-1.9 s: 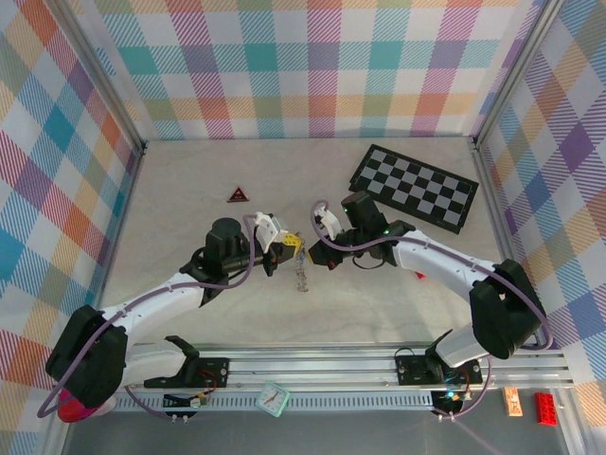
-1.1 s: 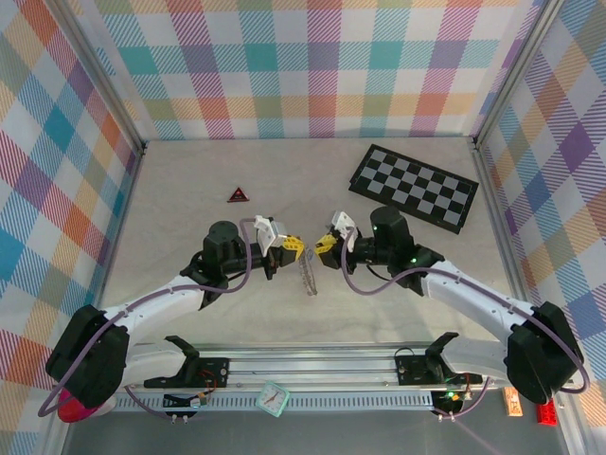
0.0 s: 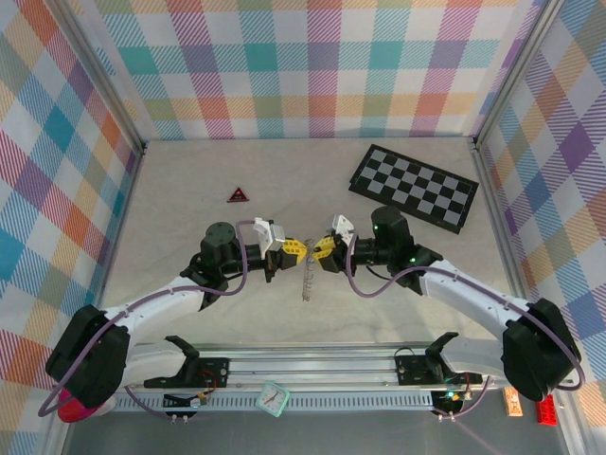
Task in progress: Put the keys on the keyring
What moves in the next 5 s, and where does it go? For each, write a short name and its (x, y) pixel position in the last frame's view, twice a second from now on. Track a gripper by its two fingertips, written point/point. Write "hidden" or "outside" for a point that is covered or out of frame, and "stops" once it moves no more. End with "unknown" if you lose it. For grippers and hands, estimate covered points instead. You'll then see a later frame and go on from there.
large metal keyring plate: (308, 273) (308, 274) (307, 273) (307, 273) (310, 277) (310, 279) (309, 280) (312, 278) (310, 282) stops
robot's left gripper: (307, 250)/(307, 251) (307, 251)/(307, 251) (307, 251)/(307, 251) (308, 251)/(308, 251) (309, 254)/(309, 255) (311, 257)/(311, 257) (311, 257)/(312, 257) (307, 252)/(310, 261) (305, 259)/(306, 266) (306, 263)/(307, 269) (307, 267)/(307, 267)
robot's right gripper: (313, 256)/(315, 250) (313, 266)/(315, 256) (311, 265)/(311, 265) (310, 270)/(311, 263) (323, 266)/(325, 258) (316, 261)/(317, 255) (313, 260)/(313, 259) (314, 257)/(314, 257) (311, 264)/(311, 264) stops

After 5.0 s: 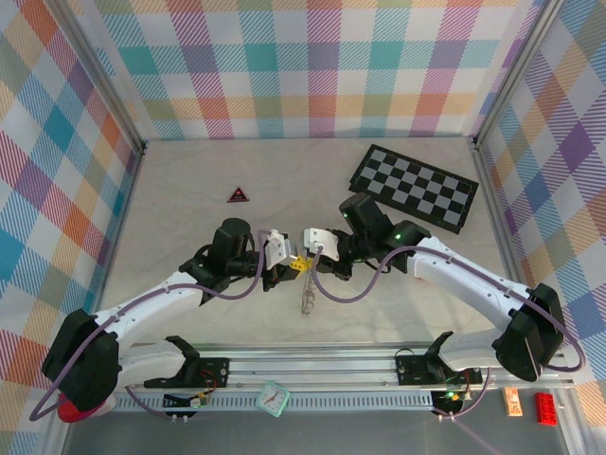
robot's right gripper: (309, 265)/(309, 265) (321, 271)/(324, 256) (315, 274)/(317, 264) (317, 269)/(317, 269) (317, 275)/(320, 264) (314, 267)/(316, 259) (313, 266)/(313, 265) (313, 265)/(313, 265) (318, 268)/(320, 256) (315, 268)/(316, 260) (316, 266)/(316, 266)

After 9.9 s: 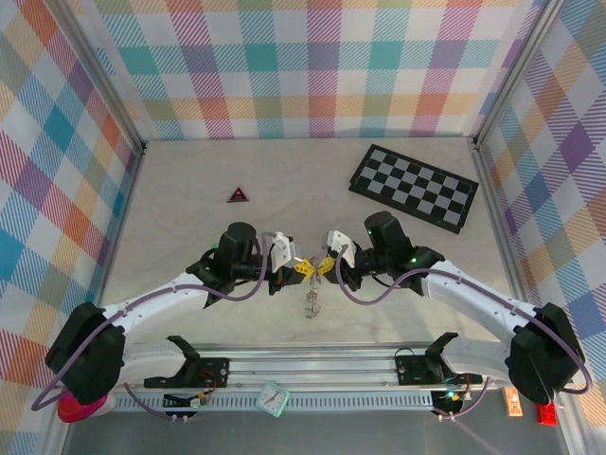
robot's left gripper: (313, 271)/(313, 271) (314, 270)/(314, 270) (315, 267)/(315, 267) (315, 267)/(315, 267) (312, 267)/(312, 269) (310, 271)/(310, 271) (312, 268)/(312, 268) (314, 264)/(314, 264) (314, 264)/(314, 265) (312, 269)/(312, 269) (300, 249)/(307, 269)

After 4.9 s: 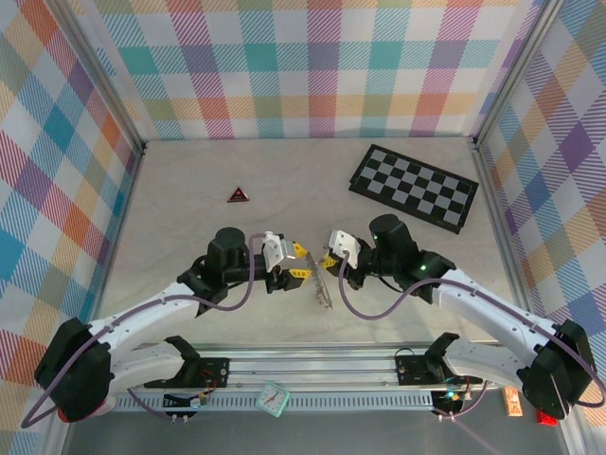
large metal keyring plate: (319, 282) (282, 288) (271, 284) (283, 280) (296, 288) (300, 288) (301, 288) (301, 288) (301, 288) (301, 288) (305, 285)
robot's left gripper: (307, 255)/(311, 272) (251, 215)/(275, 230) (206, 211)/(244, 214) (216, 216)/(253, 219) (216, 216)/(254, 218) (210, 217)/(248, 215) (222, 217)/(258, 219) (227, 217)/(261, 219) stops
robot's right gripper: (323, 264)/(323, 263) (303, 259)/(303, 259) (272, 263)/(273, 263) (310, 263)/(311, 263) (330, 271)/(330, 271) (340, 287)/(343, 277) (329, 261)/(339, 255) (335, 274)/(343, 273) (335, 274)/(338, 273) stops

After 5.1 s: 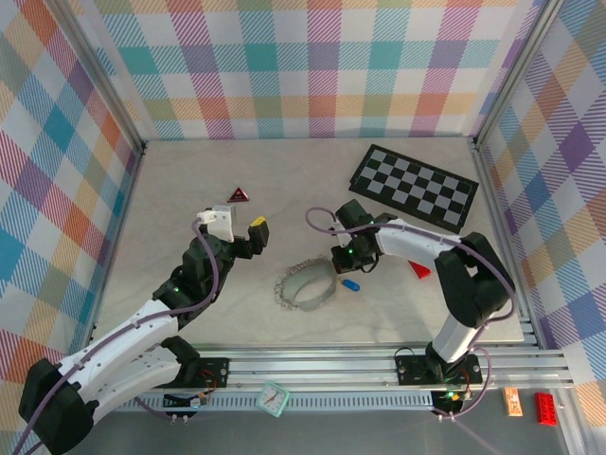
large metal keyring plate: (306, 284) (319, 254) (314, 258) (310, 263) (305, 267) (307, 281) (306, 285) (304, 289) stops
key with blue tag: (349, 283) (343, 254) (335, 259) (328, 264) (320, 269) (314, 277) (316, 281) (313, 284) (312, 285) (311, 286) (307, 288)
robot's left gripper: (227, 215)/(260, 218) (230, 208)/(260, 217) (237, 202)/(259, 213) (243, 203)/(261, 214) (275, 230)/(284, 240) (291, 255)/(296, 265) (298, 263)/(301, 272) (301, 267)/(302, 273) stops
robot's right gripper: (338, 268)/(338, 268) (335, 235)/(335, 235) (320, 231)/(320, 231) (321, 233)/(321, 233) (312, 246)/(312, 246) (306, 263)/(306, 263) (304, 264)/(304, 264) (302, 267)/(302, 267) (301, 268)/(301, 264) (314, 266)/(317, 249) (307, 276)/(308, 260)

